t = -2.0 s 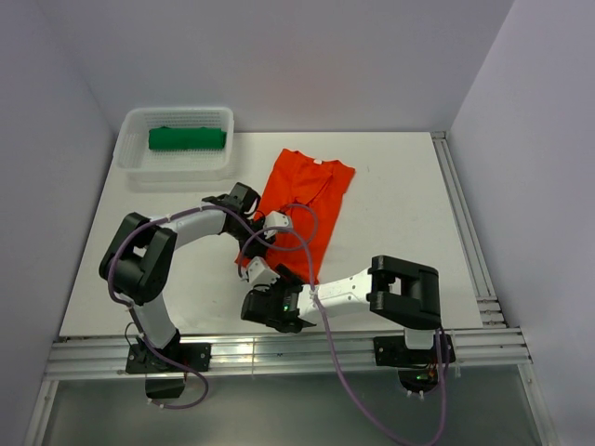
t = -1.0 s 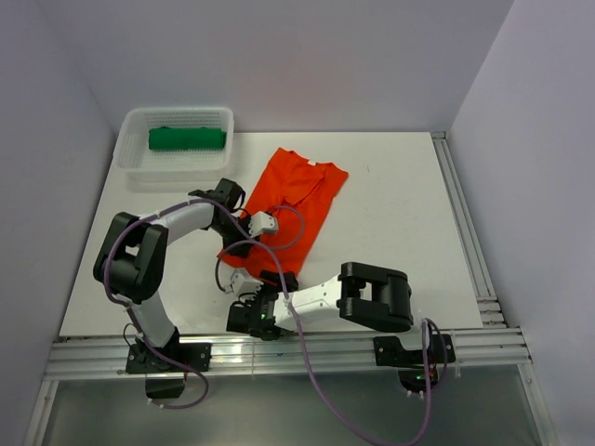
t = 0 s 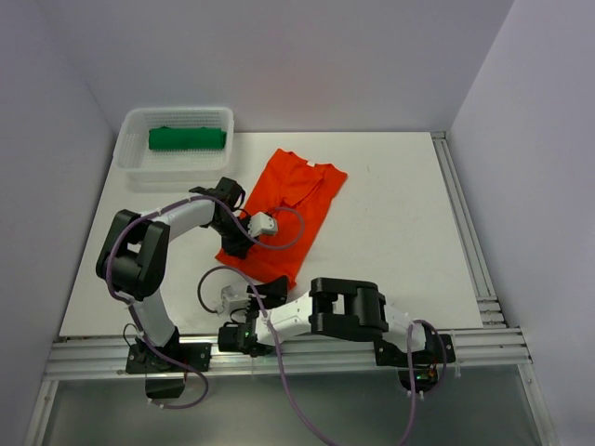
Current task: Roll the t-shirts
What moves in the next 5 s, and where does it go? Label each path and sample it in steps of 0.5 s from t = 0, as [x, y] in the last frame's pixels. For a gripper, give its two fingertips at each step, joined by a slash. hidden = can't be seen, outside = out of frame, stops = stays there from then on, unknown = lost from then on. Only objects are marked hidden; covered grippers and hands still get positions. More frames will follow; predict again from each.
red t-shirt: [283, 216] [281, 218] [279, 219] [278, 220] [276, 221] [270, 224] [270, 233] [272, 237] stops
robot's left gripper: [244, 253]/[244, 258] [243, 254]/[243, 259] [241, 256]/[241, 262] [247, 223]/[249, 231] [204, 191]/[206, 196] [203, 238]/[204, 250] [210, 258]/[207, 275] [213, 263]/[208, 278] [222, 267]/[217, 277] [219, 274]/[219, 274] [225, 268]/[225, 268]
robot's right gripper: [281, 287]/[284, 276] [282, 284]/[284, 275] [281, 286]/[281, 286] [281, 286]/[281, 286] [275, 294]/[275, 294] [260, 292]/[260, 292] [264, 301]/[264, 301] [274, 305]/[274, 305] [274, 306]/[274, 306] [275, 301]/[275, 301] [276, 301]/[276, 301]

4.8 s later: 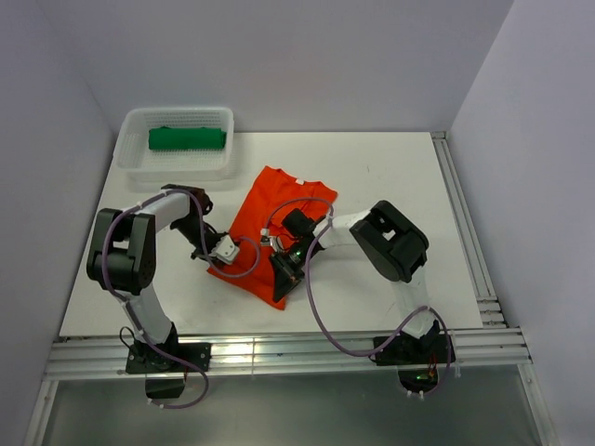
robot's left gripper: [224, 268]/[224, 268] [229, 268]/[229, 269] [230, 269]/[229, 269] [230, 269]/[230, 269] [230, 269]/[230, 269] [230, 269]/[230, 269] [230, 269]/[229, 270] [237, 248]/[233, 254] [222, 231]/[219, 239] [219, 246]/[217, 253] [212, 249]/[208, 266]
robot's right gripper: [275, 301]/[275, 301] [283, 296]/[291, 292] [293, 285]/[310, 272] [266, 316]/[279, 298] [275, 306]/[283, 291] [277, 295]/[281, 284] [280, 289]/[280, 289] [275, 297]/[275, 297] [264, 301]/[264, 301] [259, 305]/[259, 305] [260, 306]/[260, 306]

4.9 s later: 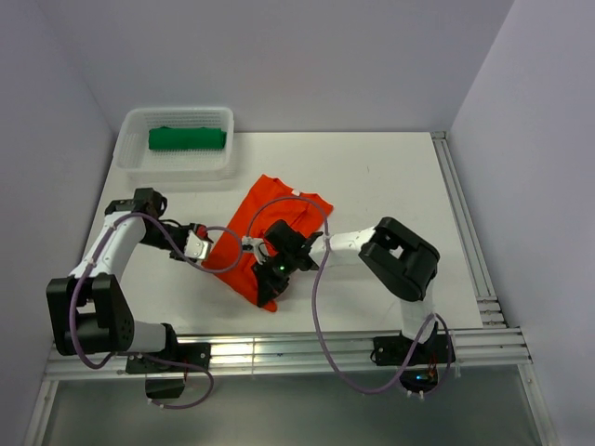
robot's left gripper: [213, 242]/[209, 257] [217, 263]/[210, 280] [223, 262]/[217, 273] [223, 253]/[218, 265] [219, 249]/[215, 266] [221, 263]/[215, 284] [222, 266]/[220, 273] [223, 270]/[223, 270] [226, 269]/[226, 269] [228, 275]/[228, 275] [228, 276]/[228, 276]
robot's right gripper: [260, 305]/[260, 305] [262, 306]/[262, 306] [264, 306]/[264, 306] [267, 304]/[267, 304] [267, 303]/[267, 303] [268, 303]/[268, 303] [268, 303]/[268, 303] [269, 305]/[269, 305] [271, 307]/[271, 307] [270, 306]/[277, 306] [290, 285]/[304, 283]

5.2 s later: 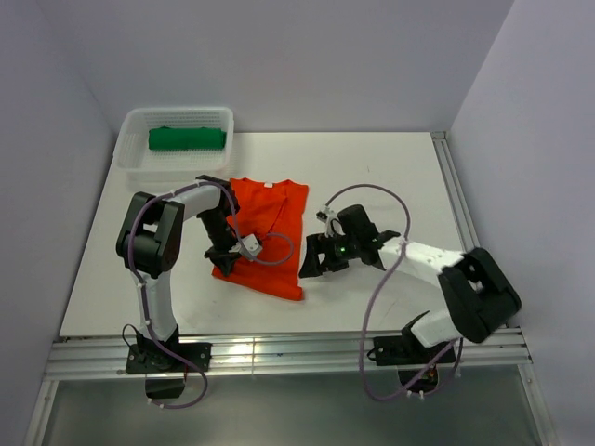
red t-shirt: [264, 236] [264, 236] [264, 236] [264, 235] [263, 235] [263, 238] [265, 243] [268, 248] [270, 255] [271, 259] [274, 254]
robot's left gripper: [228, 276]/[228, 276] [228, 277]/[228, 277] [228, 277]/[228, 277] [227, 278]/[227, 278] [226, 280]/[226, 280] [223, 276]/[223, 276] [216, 270]/[216, 270] [217, 264]/[217, 264] [217, 251]/[215, 255] [212, 239]/[209, 245] [212, 246]/[208, 259]
robot's right gripper: [299, 275]/[317, 270] [285, 300]/[306, 277] [281, 308]/[293, 285] [281, 299]/[287, 281] [282, 287]/[282, 287] [273, 295]/[273, 295] [264, 307]/[264, 307] [259, 312]/[259, 312] [263, 319]/[263, 319] [265, 324]/[265, 324] [265, 306]/[265, 306]

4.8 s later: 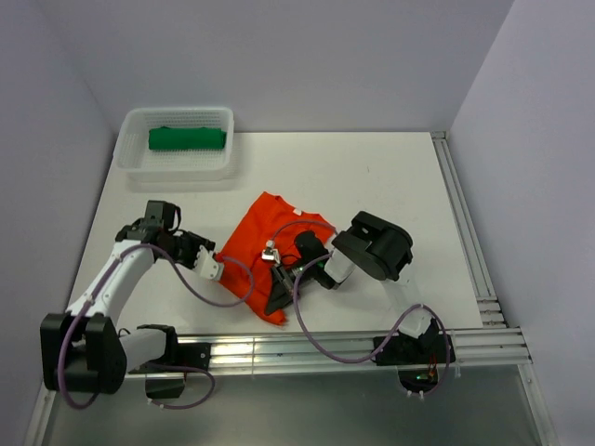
red t-shirt: [273, 256] [276, 248] [278, 246] [278, 246] [276, 245] [272, 245] stops
robot's left gripper: [211, 246]/[207, 256] [217, 253]/[210, 270] [226, 245]/[221, 259] [226, 258]/[222, 267] [222, 265]/[222, 265] [221, 268]/[221, 268] [221, 269]/[221, 269] [222, 271]/[222, 271] [221, 273]/[221, 273] [222, 273]/[220, 274] [234, 252]/[224, 265]
robot's right gripper: [265, 313]/[265, 313] [264, 300]/[264, 300] [264, 298]/[264, 298] [264, 298]/[264, 298] [264, 296]/[267, 298] [275, 285]/[285, 283] [278, 281]/[295, 265] [262, 310]/[280, 288] [269, 309]/[279, 291] [273, 298]/[274, 297] [272, 301]/[272, 300]

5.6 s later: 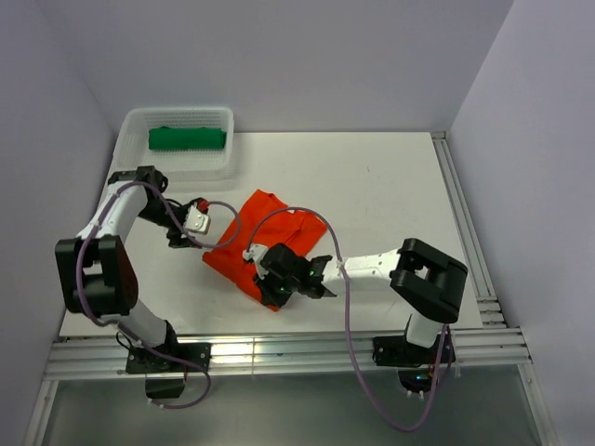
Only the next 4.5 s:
robot's left gripper: [210, 224]/[203, 247] [213, 234]/[206, 264] [218, 253]/[211, 280] [221, 267]/[221, 267] [221, 261]/[221, 261] [221, 268]/[221, 268] [221, 269]/[221, 269] [221, 270]/[221, 270] [221, 270]/[221, 270] [222, 252]/[214, 263]
robot's right gripper: [264, 301]/[264, 301] [261, 302]/[261, 302] [266, 304]/[267, 304] [266, 303]/[267, 304] [266, 293]/[274, 290] [273, 284]/[289, 273] [262, 309]/[280, 288] [266, 313]/[280, 292] [273, 298]/[273, 298] [271, 297]/[271, 297]

